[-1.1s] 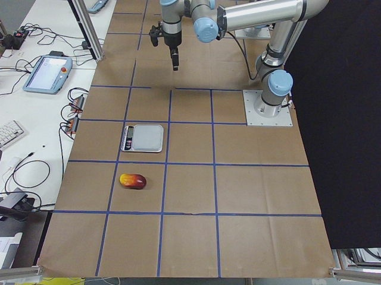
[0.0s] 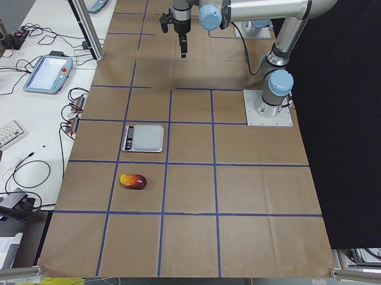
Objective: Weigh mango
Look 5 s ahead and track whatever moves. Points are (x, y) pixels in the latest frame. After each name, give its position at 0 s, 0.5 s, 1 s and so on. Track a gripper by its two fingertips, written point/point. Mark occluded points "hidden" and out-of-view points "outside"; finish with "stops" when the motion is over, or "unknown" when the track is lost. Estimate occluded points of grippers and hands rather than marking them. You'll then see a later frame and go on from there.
red and yellow mango: (133, 181) (133, 181) (133, 181) (133, 179) (135, 169) (136, 159) (138, 150) (141, 139) (144, 134) stops
black robot gripper: (184, 58)/(184, 52) (170, 88)/(171, 81) (145, 136)/(146, 128) (124, 175)/(126, 166) (127, 170)/(129, 160) (130, 165)/(132, 155) (133, 160)/(135, 149) (136, 148)/(137, 138) (138, 138)/(139, 128) (146, 110)/(147, 102) (156, 89)/(157, 82)

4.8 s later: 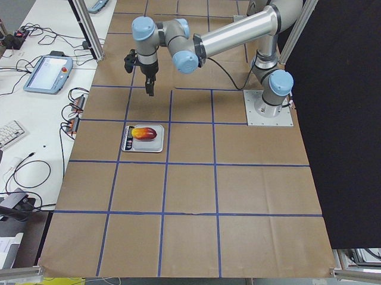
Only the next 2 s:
black robot gripper: (151, 96)/(151, 88) (162, 81)/(163, 75) (174, 67)/(174, 61) (181, 60)/(181, 54) (181, 60)/(181, 55)

